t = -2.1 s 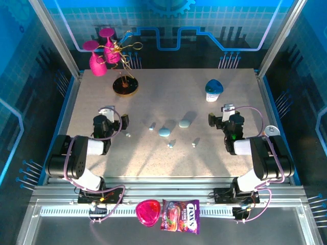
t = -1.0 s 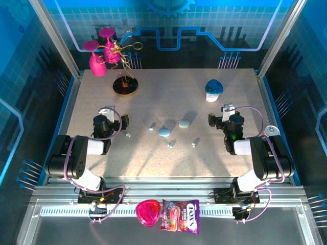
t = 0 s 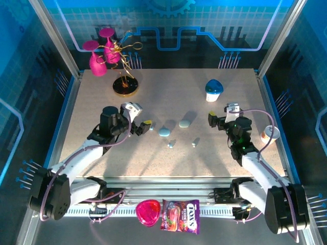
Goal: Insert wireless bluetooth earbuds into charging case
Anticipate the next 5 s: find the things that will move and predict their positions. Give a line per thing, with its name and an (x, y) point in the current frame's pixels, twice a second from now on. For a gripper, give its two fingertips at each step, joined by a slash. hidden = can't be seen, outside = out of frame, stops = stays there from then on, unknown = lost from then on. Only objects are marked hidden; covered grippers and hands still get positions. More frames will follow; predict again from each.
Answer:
light blue charging case: (164, 132) (164, 132) (164, 132) (164, 132) (165, 132) (169, 127) (172, 126) (173, 126) (173, 125) (177, 118) (182, 108)
left gripper: (150, 120)/(152, 122) (157, 131)/(159, 134) (161, 128)/(162, 138) (164, 127)/(163, 138) (165, 128)/(163, 136) (168, 124)/(167, 132) (171, 122)/(171, 130) (172, 123)/(172, 130) (172, 119)/(172, 131) (172, 107)/(175, 125) (173, 94)/(178, 116)
right gripper: (210, 112)/(211, 111) (189, 121)/(190, 120) (183, 128)/(184, 127) (187, 127)/(188, 126) (193, 126)/(194, 124) (191, 128)/(188, 121) (181, 130)/(177, 121) (178, 130)/(175, 121) (179, 129)/(175, 122) (183, 123)/(180, 116) (188, 114)/(185, 107)

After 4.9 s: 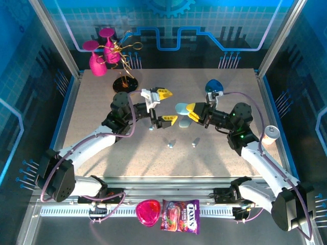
light blue charging case: (183, 109) (181, 106) (179, 103) (178, 104) (178, 104) (176, 105) (175, 106) stops
left gripper: (173, 94)/(178, 117) (174, 96)/(178, 114) (175, 97)/(179, 112) (175, 98)/(178, 111) (175, 99)/(178, 111) (174, 100)/(177, 112) (173, 101)/(176, 112) (173, 103)/(176, 113) (172, 104)/(175, 114) stops
right gripper: (188, 115)/(185, 107) (186, 112)/(184, 104) (183, 110)/(182, 102) (183, 111)/(181, 102) (182, 111)/(181, 103) (184, 108)/(182, 102) (183, 107)/(184, 101) (178, 110)/(189, 101) (175, 110)/(191, 100) (175, 111)/(191, 100) (175, 106)/(191, 96)

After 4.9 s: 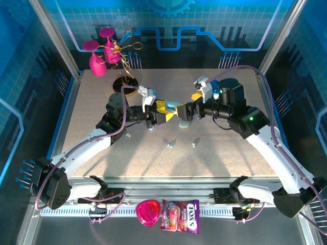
light blue charging case: (174, 108) (174, 107) (168, 108) (162, 109) (160, 109) stops
left gripper: (171, 104)/(174, 114) (171, 106)/(174, 116) (165, 107)/(169, 117) (160, 108)/(164, 118) (158, 108)/(163, 118) stops
right gripper: (175, 107)/(191, 97) (176, 101)/(192, 91) (188, 110)/(193, 104) (183, 132)/(183, 127) (168, 149)/(169, 144) (160, 152)/(160, 147) (162, 149)/(162, 144) (166, 146)/(166, 142) stops

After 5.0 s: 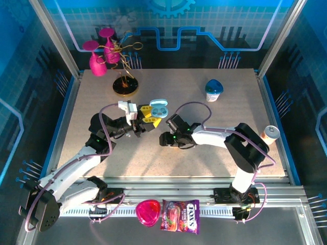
light blue charging case: (159, 109) (157, 108) (152, 110) (151, 111) (151, 111) (152, 111) (152, 111) (154, 111) (155, 111) (158, 111) (162, 113)
light blue earbud: (172, 145) (172, 145) (172, 145) (172, 145) (172, 145) (172, 145) (173, 144) (176, 140) (179, 134) (180, 128) (177, 123)
left gripper: (157, 108)/(161, 118) (155, 107)/(160, 118) (150, 109)/(156, 120) (149, 110)/(155, 121) (149, 111)/(155, 121) (149, 111)/(155, 121) (150, 110)/(155, 121) (151, 110)/(157, 121) (153, 110)/(158, 120) (155, 110)/(160, 121) (160, 112)/(164, 122)
right gripper: (168, 145)/(168, 141) (169, 146)/(170, 141) (170, 148)/(173, 142) (169, 148)/(174, 142) (169, 148)/(174, 143) (170, 147)/(173, 143) (172, 146)/(174, 143) (174, 140)/(176, 138) (177, 132)/(178, 130) (178, 125)/(178, 123) (175, 120)/(175, 118)

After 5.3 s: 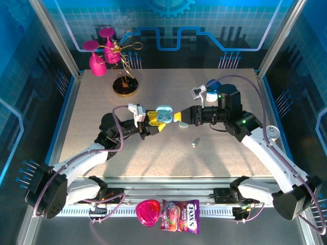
light blue charging case: (165, 114) (165, 115) (165, 115) (164, 115) (164, 115) (164, 115) (163, 117) (162, 120) (162, 123) (163, 126) (164, 128)
light blue earbud: (175, 119) (171, 118) (170, 118) (169, 118) (168, 118) (167, 119) (167, 119) (166, 122) (166, 126) (167, 129) (167, 131)
left gripper: (162, 113)/(166, 124) (162, 114)/(166, 125) (162, 114)/(166, 125) (162, 114)/(166, 125) (162, 114)/(166, 125) (161, 114)/(166, 125) (160, 115)/(164, 126) (159, 117)/(163, 129) (160, 120)/(163, 132) (160, 122)/(163, 135) (161, 124)/(163, 137)
right gripper: (174, 117)/(174, 115) (170, 116)/(170, 114) (169, 115)/(169, 113) (168, 116)/(168, 114) (167, 117)/(167, 115) (167, 116)/(169, 114) (172, 120)/(179, 116) (175, 121)/(176, 118) (169, 123)/(170, 120) (162, 124)/(163, 121) (155, 126)/(157, 123)

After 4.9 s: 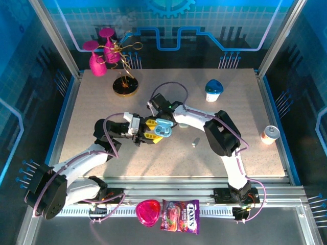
right gripper: (156, 126)/(158, 122) (153, 128)/(155, 125) (151, 129)/(154, 126) (149, 129)/(153, 126) (150, 129)/(153, 126) (151, 129)/(153, 127) (159, 130)/(162, 128) (170, 139)/(173, 137) (170, 138)/(175, 135) (171, 138)/(175, 135) (172, 139)/(175, 135)

